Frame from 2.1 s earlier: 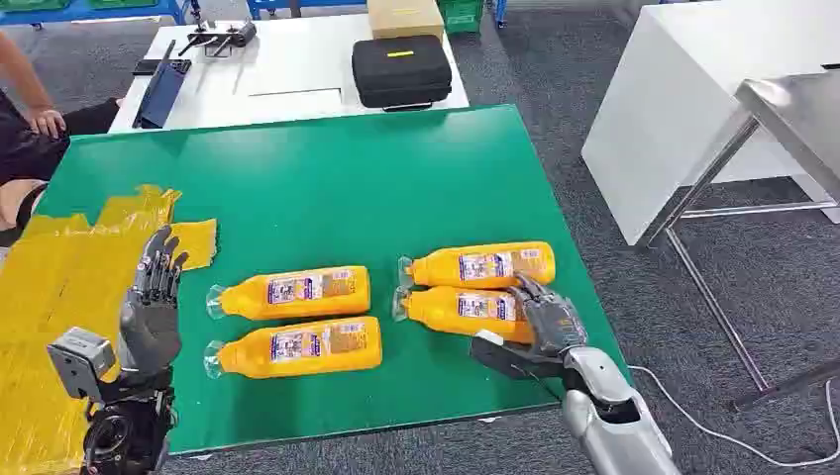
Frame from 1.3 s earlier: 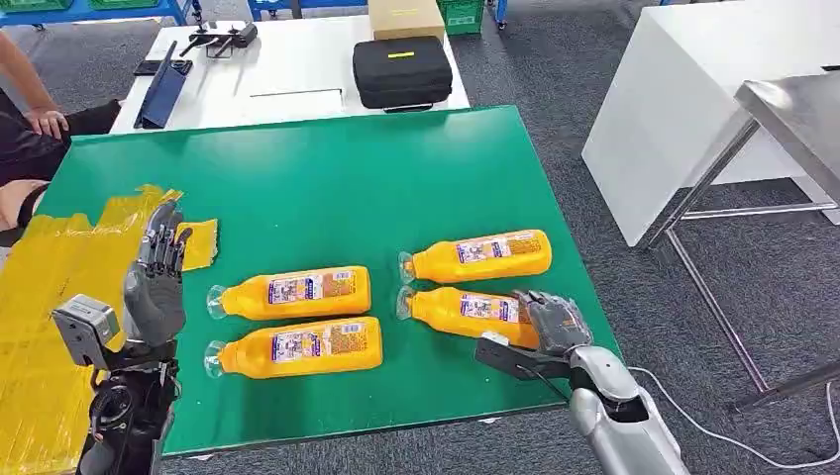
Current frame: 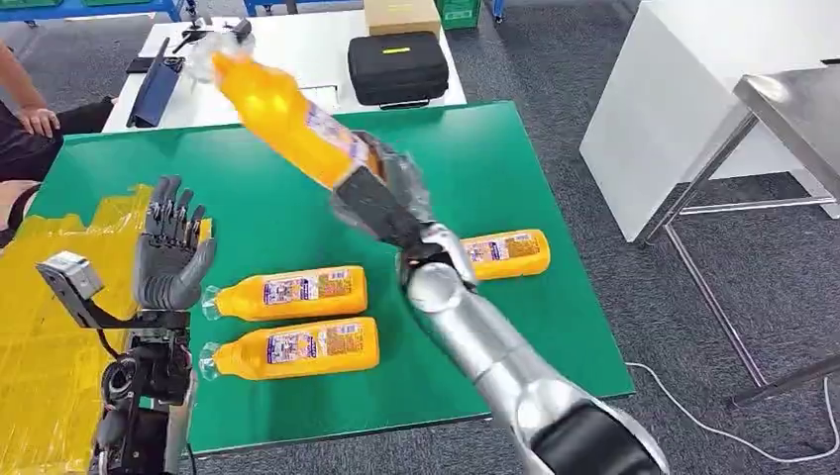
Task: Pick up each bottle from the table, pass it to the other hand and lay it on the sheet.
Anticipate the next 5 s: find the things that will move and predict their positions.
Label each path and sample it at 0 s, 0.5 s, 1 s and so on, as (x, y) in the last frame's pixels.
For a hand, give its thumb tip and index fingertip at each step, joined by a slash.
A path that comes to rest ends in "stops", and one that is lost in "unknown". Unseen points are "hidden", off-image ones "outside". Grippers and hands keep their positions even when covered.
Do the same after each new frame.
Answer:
orange detergent bottle: (294, 121) (131, 213) (161, 241) (183, 247) (185, 241) (138, 234) (98, 272) (129, 320) (157, 334) (162, 339) (163, 347)
orange detergent bottle: (287, 293) (291, 293) (291, 293) (291, 293) (291, 293) (291, 293) (294, 293) (298, 286) (302, 277) stops
left robot hand: (211, 241)/(201, 207) (188, 249)/(176, 218) (207, 265)/(211, 223) (217, 262)/(237, 222) (213, 253)/(233, 222) (175, 245)/(148, 218) (118, 293)/(70, 257) (150, 341)/(127, 287) (186, 347)/(175, 282) (135, 334)/(110, 285) (59, 321)/(15, 302)
right robot hand: (335, 201)/(354, 133) (217, 262)/(215, 196) (240, 289)/(235, 228) (255, 294)/(251, 237) (257, 291)/(253, 227) (247, 276)/(250, 198) (267, 250)/(270, 179) (305, 270)/(309, 210) (315, 321)/(320, 256) (303, 356)/(313, 289) (292, 374)/(308, 310)
human hand on the left: (31, 182)/(38, 184) outside (34, 180)/(42, 180) (34, 180)/(42, 180) (34, 180)/(42, 180) (36, 170)/(47, 173) (43, 161)/(55, 163) (48, 162)/(59, 162) (51, 130)/(64, 139) (48, 200)/(72, 203) (47, 327)/(86, 310)
human hand on the right: (22, 129)/(35, 134) (28, 123)/(41, 130) (26, 125)/(39, 131) (25, 126)/(39, 131) (25, 126)/(38, 131) (26, 126)/(39, 132) (30, 125)/(45, 131) (34, 126)/(49, 131) (39, 127)/(58, 134) stops

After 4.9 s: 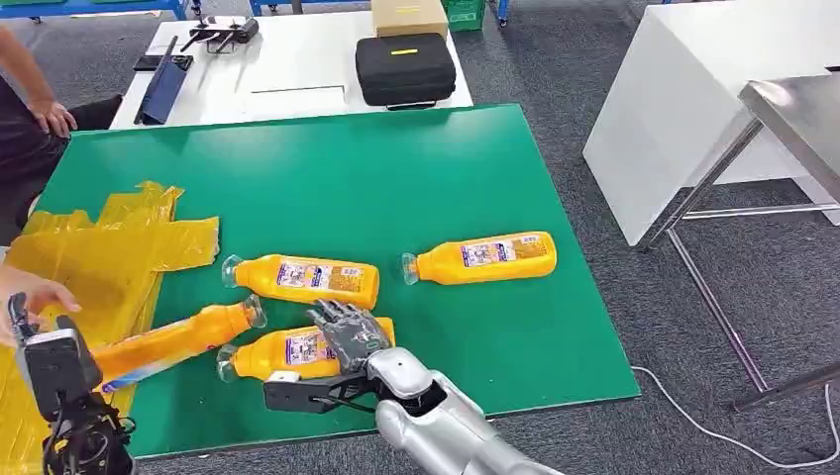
orange detergent bottle: (163, 346) (164, 352) (151, 329) (110, 329) (120, 230) (131, 130) (133, 110) stops
orange detergent bottle: (308, 350) (308, 349) (310, 354) (318, 354) (284, 310) (251, 265) (204, 265) (189, 297) (185, 319) (182, 331) (180, 342)
left robot hand: (66, 319)/(18, 295) (33, 331)/(0, 331) (3, 354)/(0, 378) (3, 391)/(0, 409) (25, 384)/(61, 366) (48, 378)/(122, 324) (133, 355)/(158, 302) (156, 344)/(154, 294) (154, 343)/(149, 294) (148, 346)/(149, 300) (143, 349)/(149, 305)
right robot hand: (291, 375)/(308, 311) (294, 367)/(307, 304) (310, 378)/(308, 327) (323, 377)/(319, 331) (293, 344)/(295, 288) (263, 312)/(271, 246) (227, 318)/(238, 247) (213, 342)/(221, 272) (209, 358)/(212, 288) (207, 368)/(203, 296) (204, 379)/(195, 304)
human hand on the left: (42, 321)/(79, 308) (68, 348)/(116, 318) (37, 345)/(94, 324) (60, 325)/(93, 285) (88, 234)/(115, 227) (115, 143)/(136, 169) (61, 158)/(73, 165) (48, 162)/(59, 161) stops

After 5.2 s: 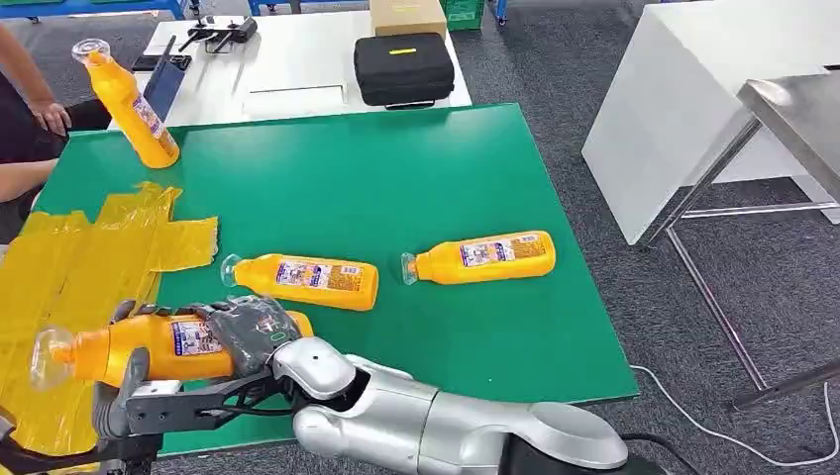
orange detergent bottle: (178, 346) (178, 344) (129, 335) (69, 335) (107, 334) (141, 348) (128, 361) (126, 331) (127, 324) (127, 321) (103, 326)
left robot hand: (140, 350)/(150, 307) (144, 344)/(155, 303) (118, 341)/(136, 298) (103, 321)/(57, 294) (167, 330)/(132, 289) (204, 353)/(192, 302) (199, 367)/(184, 315) (210, 357)/(172, 297) (122, 317)/(61, 296) (81, 299)/(58, 261) (104, 279)/(84, 235)
right robot hand: (203, 383)/(192, 307) (199, 383)/(190, 293) (194, 352)/(197, 268) (223, 279)/(231, 194) (251, 245)/(265, 170) (265, 249)/(277, 181) (271, 262)/(282, 197) (280, 279)/(291, 215) (297, 289)/(319, 235) (329, 296)/(351, 242) (335, 312)/(353, 251)
human hand on the left: (47, 163)/(58, 161) (47, 163)/(58, 161) (47, 163)/(59, 161) (48, 162)/(60, 161) (48, 161)/(60, 160) (47, 161)/(59, 160) (48, 162)/(59, 160) (50, 163)/(62, 161) (52, 157)/(65, 155) (61, 150)/(77, 145) (54, 240)/(72, 227)

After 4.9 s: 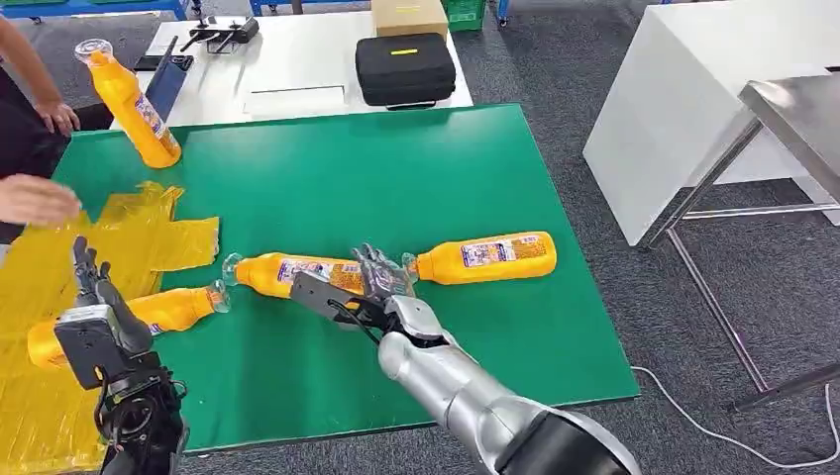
orange detergent bottle: (480, 258) (480, 258) (480, 258) (480, 258) (480, 258) (480, 258) (480, 258) (487, 258) (497, 260) (505, 260) (507, 260)
orange detergent bottle: (127, 321) (7, 344) (38, 187) (101, 146) (101, 146) (101, 146) (101, 146) (108, 142) (101, 146) stops
orange detergent bottle: (304, 278) (304, 278) (306, 281) (312, 283) (315, 286) (313, 285) (313, 285) (312, 287) (255, 303) (253, 299) (253, 321)
left robot hand: (102, 281)/(81, 237) (113, 273)/(96, 224) (99, 280)/(83, 223) (73, 299)/(55, 234) (55, 310)/(37, 246) (9, 350)/(0, 300) (2, 386)/(0, 347) (0, 417)/(0, 381) (0, 409)/(0, 362) (0, 430)/(0, 396) (0, 414)/(0, 370)
right robot hand: (335, 312)/(353, 249) (336, 310)/(352, 256) (341, 327)/(350, 274) (349, 343)/(355, 302) (324, 331)/(331, 282) (241, 285)/(248, 212) (281, 264)/(291, 188) (411, 278)/(398, 194) (512, 291)/(518, 236) (529, 290)/(538, 234) (534, 293)/(541, 235)
human hand on the left: (63, 218)/(80, 203) (20, 328)/(39, 320) (66, 247)/(88, 223) (94, 211)/(123, 196) (52, 150)/(68, 138) (76, 142)/(92, 148) (207, 223)/(227, 218) (231, 345)/(281, 312) (205, 287)/(244, 252) (205, 290)/(264, 268) (199, 310)/(239, 281)

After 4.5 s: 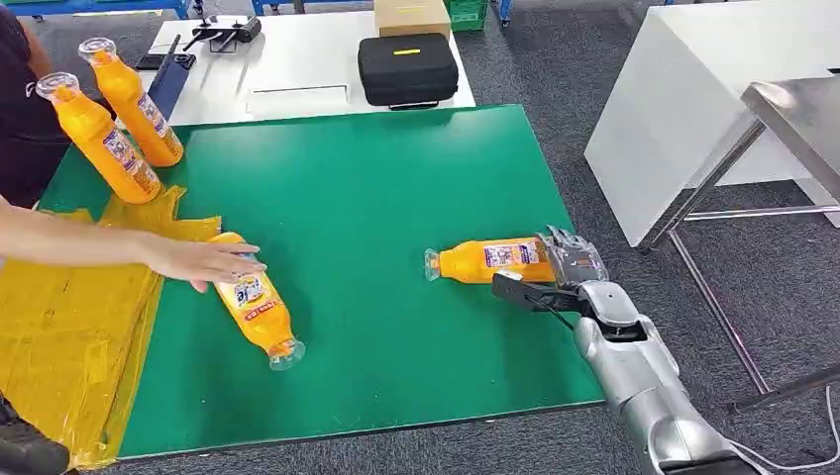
orange detergent bottle: (505, 260) (507, 260) (508, 261) (508, 261) (508, 261) (508, 261) (508, 261) (508, 261) (507, 262) (500, 265) (461, 241)
orange detergent bottle: (253, 299) (253, 321) (252, 342) (295, 323) (315, 286) (320, 282) (320, 282) (320, 282) (320, 282) (319, 283) (304, 283)
left robot hand: (0, 430)/(0, 396) (0, 414)/(0, 370) (0, 397)/(0, 344) (5, 373)/(2, 306) (16, 361)/(12, 293) (19, 362)/(15, 293) (9, 378)/(9, 307) (0, 396)/(2, 325) (0, 388)/(4, 320) (10, 369)/(29, 306) (73, 352)/(102, 291)
right robot hand: (529, 290)/(538, 234) (534, 293)/(541, 235) (538, 296)/(544, 236) (536, 297)/(544, 237) (520, 299)/(529, 234) (490, 293)/(496, 231) (496, 286)/(503, 230) (527, 282)/(532, 231) (539, 287)/(544, 236) (534, 291)/(538, 242) (502, 275)/(502, 223)
human hand on the left: (205, 290)/(264, 268) (199, 310)/(239, 281) (194, 329)/(215, 295) (238, 315)/(254, 281) (249, 306)/(263, 288) (162, 260)/(187, 243) (30, 192)/(43, 167) (38, 186)/(49, 183) (43, 180)/(55, 177) (48, 174)/(60, 172) (46, 167)/(60, 162)
human hand on the right: outside outside (56, 125)/(70, 134) (58, 125)/(71, 134) (57, 129)/(70, 137) (56, 131)/(70, 139) (54, 126)/(68, 135) (52, 123)/(67, 133) (48, 125)/(65, 137) (37, 125)/(58, 140) (34, 125)/(55, 140)

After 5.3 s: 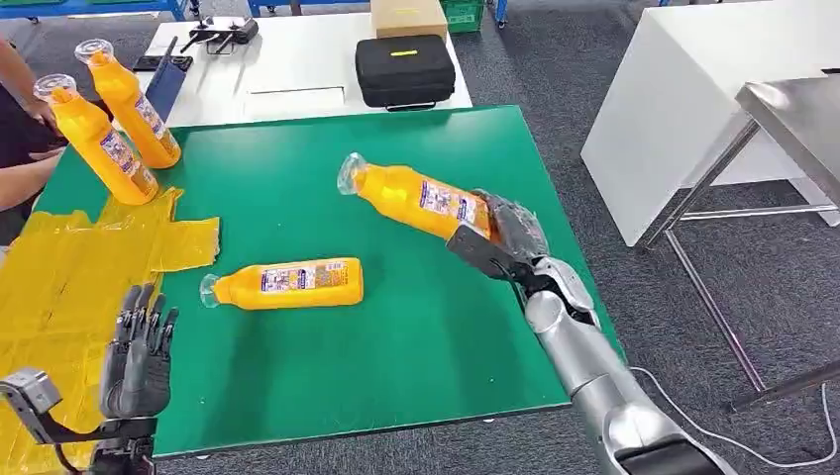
orange detergent bottle: (427, 203) (365, 193) (209, 212) (150, 272) (141, 321) (140, 319) (138, 316) (59, 341) (123, 329) (100, 336) (105, 308)
left robot hand: (135, 344)/(148, 285) (189, 330)/(191, 298) (191, 320)/(198, 281) (180, 316)/(186, 278) (168, 316)/(179, 279) (175, 311)/(177, 281) (181, 306)/(175, 283) (92, 383)/(31, 294) (173, 348)/(152, 282) (147, 349)/(131, 291) (139, 337)/(110, 273)
right robot hand: (472, 249)/(474, 192) (415, 245)/(422, 182) (276, 273)/(286, 208) (234, 310)/(233, 249) (227, 345)/(220, 280) (229, 342)/(226, 278) (231, 340)/(232, 276) (241, 239)/(245, 185) (265, 272)/(265, 215) (260, 300)/(256, 239) (271, 304)/(272, 241)
human hand on the left: (46, 157)/(63, 150) (47, 157)/(64, 147) (47, 156)/(63, 145) (46, 151)/(64, 143) (47, 158)/(63, 148) (47, 159)/(62, 151) (47, 160)/(60, 155) (47, 160)/(60, 155) (46, 161)/(58, 157) (47, 159)/(60, 154) (37, 143)/(52, 148)

